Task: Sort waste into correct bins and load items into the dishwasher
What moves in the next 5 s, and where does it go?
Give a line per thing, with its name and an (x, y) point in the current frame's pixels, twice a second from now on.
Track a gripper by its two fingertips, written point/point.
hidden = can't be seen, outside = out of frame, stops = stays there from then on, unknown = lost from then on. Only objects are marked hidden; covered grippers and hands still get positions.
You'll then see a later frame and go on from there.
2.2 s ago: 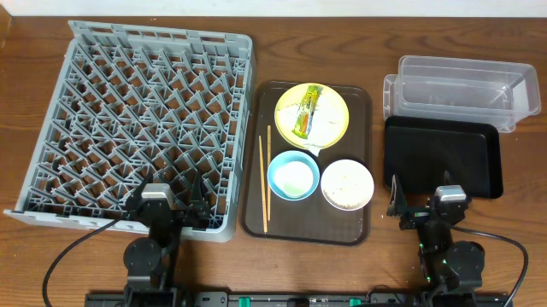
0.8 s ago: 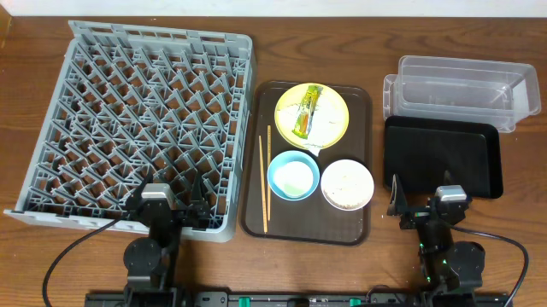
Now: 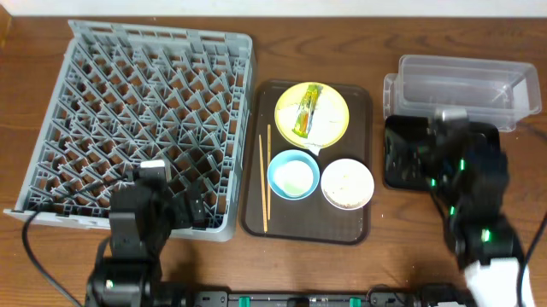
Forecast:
yellow-green snack wrapper: (307, 111) (307, 111) (307, 111) (348, 64) (413, 67) hidden (450, 89) stops
crumpled white napkin: (311, 121) (311, 121) (311, 121) (343, 88) (408, 85) hidden (442, 98) stops
pale pink bowl: (347, 184) (347, 184) (347, 184) (347, 184) (347, 184) (347, 184) (347, 184) (347, 184) (351, 181) (388, 151) (407, 140)
rice grains: (347, 184) (347, 184) (347, 184) (347, 184) (347, 184) (347, 184) (347, 184) hidden hidden (409, 142) (417, 155)
robot's right gripper: (386, 130)/(432, 124) (345, 91)/(380, 82) (300, 119)/(328, 111) (315, 119)/(315, 119) (453, 68)/(454, 69) (422, 67)/(448, 78) (334, 191)/(354, 182) (322, 207)/(329, 202) (328, 197)/(328, 197) (365, 139)/(365, 139) (400, 132)/(400, 132)

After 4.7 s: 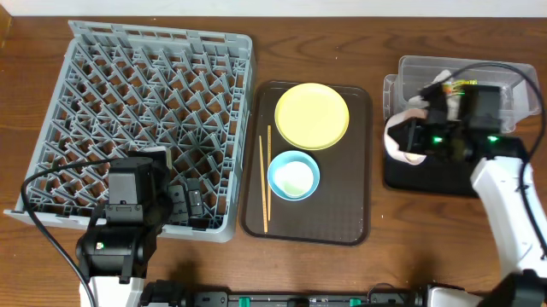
pale pink bowl: (406, 136) (408, 142) (446, 141) (433, 136) (401, 123) (346, 117) (317, 113) stops
rice grains: (409, 142) (422, 165) (425, 159) (434, 161) (440, 162) stops
white cup: (293, 177) (293, 177) (293, 177) (293, 177) (293, 177) (293, 177) (293, 177) (293, 177) (301, 150) (299, 130) (294, 124)
robot's left gripper: (152, 183)/(198, 189) (152, 183)/(198, 189) (152, 183)/(198, 189) (152, 183)/(198, 189) (152, 184)/(198, 189) (152, 184)/(198, 189) (152, 184)/(198, 189) (152, 184)/(198, 189) (152, 183)/(199, 188) (232, 125)/(258, 141) (277, 117)/(287, 142)
robot's right gripper: (390, 131)/(390, 131) (409, 128)/(409, 128) (455, 129)/(455, 129) (478, 134)/(478, 134) (393, 113)/(393, 113) (301, 121)/(301, 121) (295, 128)/(311, 115) (299, 173)/(313, 166) (310, 161)/(310, 161) (300, 119)/(300, 119) (299, 113)/(299, 113)

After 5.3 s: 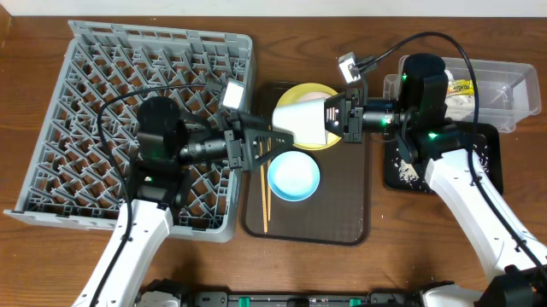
white cup: (300, 123) (298, 128) (296, 129) (294, 130) (291, 130) (294, 132) (293, 131) (280, 120) (241, 115) (179, 157) (157, 178)
robot's left gripper: (283, 118)/(294, 143) (289, 115)/(301, 139) (304, 122)/(313, 144) (306, 126)/(313, 145) (304, 124)/(312, 148) (299, 117)/(310, 139) (300, 118)/(310, 140) (267, 103)/(276, 113) (239, 103)/(252, 111) (130, 169)/(155, 162) (139, 187)/(175, 176)
robot's right gripper: (303, 114)/(303, 114) (300, 120)/(300, 120) (299, 122)/(299, 122) (293, 124)/(293, 124) (293, 124)/(293, 124) (295, 126)/(295, 126) (297, 128)/(297, 126) (314, 120)/(314, 115) (322, 119)/(324, 117) (356, 137)/(364, 137) (363, 139)/(376, 138)

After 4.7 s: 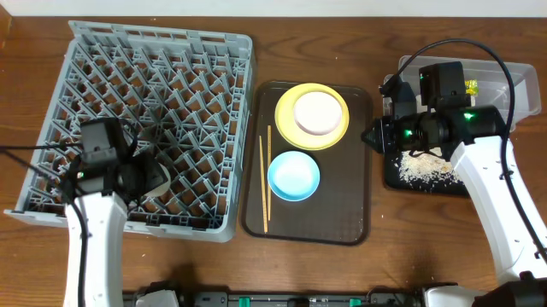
light blue bowl: (293, 176) (293, 176) (293, 176) (292, 175) (290, 175) (296, 177) (296, 177) (295, 177) (288, 152) (266, 131) (223, 118)
robot's left gripper: (134, 180)/(158, 172) (133, 182)/(173, 169) (227, 143)/(267, 160) (303, 177)/(324, 197) (313, 185)/(313, 186) (273, 128)/(274, 128) (293, 153)/(303, 160) (313, 188)/(324, 200) (320, 184)/(320, 185) (279, 120)/(280, 121) (205, 87)/(206, 87)
robot's right gripper: (364, 136)/(372, 136) (359, 140)/(381, 138) (414, 143)/(450, 151) (420, 144)/(459, 153) stops

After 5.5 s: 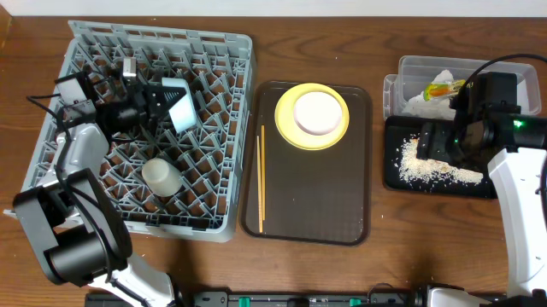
pale pink bowl: (317, 113) (317, 113) (317, 113) (317, 113) (317, 113) hidden hidden (295, 116) (267, 90) (235, 65) (217, 70)
light blue bowl: (179, 104) (169, 108) (172, 120) (173, 121) hidden (173, 121) stops
robot's left gripper: (185, 90)/(185, 89) (159, 93)/(159, 91) (156, 102)/(159, 94) (133, 98)/(149, 88) (225, 86)/(263, 97) (320, 90)/(348, 119) (317, 117)/(330, 133) (313, 129)/(314, 130) (313, 99)/(314, 99) (240, 50)/(241, 50) (210, 55)/(210, 54)

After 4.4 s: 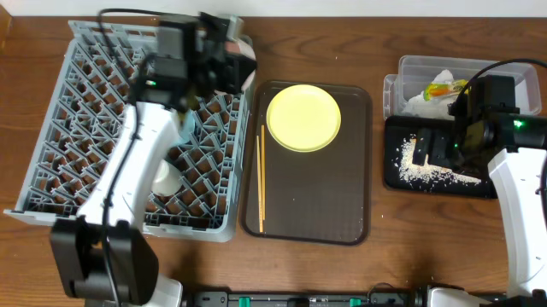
pale pink bowl: (238, 64) (220, 69) (205, 75) (197, 86) (186, 74) (174, 72) (166, 74) stops
robot's left gripper: (253, 58)/(254, 59) (209, 52)/(209, 52) (211, 59)/(211, 58) (194, 65)/(197, 57) (172, 56)/(180, 44) (181, 67)/(193, 54) (180, 69)/(195, 58) (209, 103)/(246, 101) (261, 152)/(303, 162) (264, 174)/(303, 179) (265, 176)/(303, 181)

